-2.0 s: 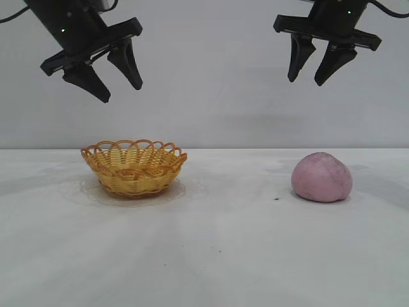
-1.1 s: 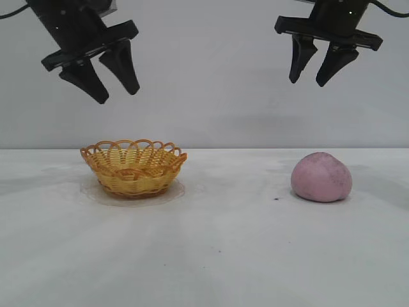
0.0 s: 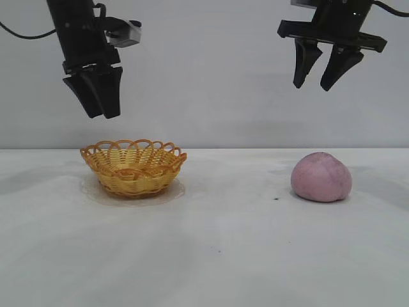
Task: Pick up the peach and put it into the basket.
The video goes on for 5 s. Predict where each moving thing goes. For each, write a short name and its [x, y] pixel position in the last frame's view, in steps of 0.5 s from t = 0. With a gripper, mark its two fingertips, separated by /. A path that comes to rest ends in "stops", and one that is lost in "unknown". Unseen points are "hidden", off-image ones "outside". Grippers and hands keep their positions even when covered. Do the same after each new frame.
yellow wicker basket: [134, 168] [133, 168] [131, 167] [149, 146] [172, 120] [186, 118] [204, 144] [206, 173] [206, 177] stops
robot's left gripper: [101, 120]/[113, 121] [113, 148]/[122, 151] [117, 167]/[118, 167] [125, 136]/[125, 136] [127, 116]/[127, 116] [133, 125]/[133, 125] [156, 159]/[156, 159] [148, 181]/[163, 169] [138, 184]/[172, 158] [33, 149]/[65, 142] outside

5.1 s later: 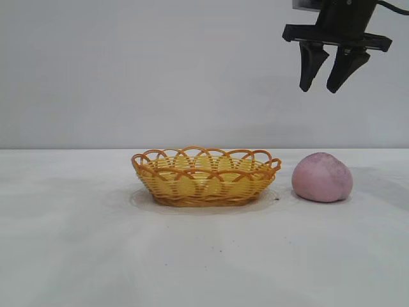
pink peach: [321, 177] [321, 177] [321, 177] [321, 177] [321, 177] [321, 177] [321, 177] [321, 177] [321, 177] [321, 176] [314, 138]
robot's right gripper: [307, 94]/[323, 95] [308, 95]/[325, 97] [308, 95]/[325, 97] [312, 98]/[329, 99] [329, 68]/[346, 69] [315, 83]/[333, 85] [303, 133]/[322, 134] [306, 140]/[326, 142] [317, 152]/[338, 154] [320, 176]/[330, 177] [316, 137]/[316, 137]

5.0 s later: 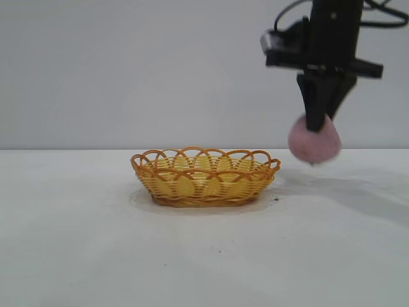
pink peach: [314, 138] [260, 112] [235, 143] [214, 171] stops
robot's right gripper: [316, 137]/[316, 137] [258, 106]/[258, 106] [210, 141]/[210, 141] [202, 143]/[220, 145] [253, 135]/[269, 135] [357, 127]/[374, 129] [396, 100]/outside outside outside stops

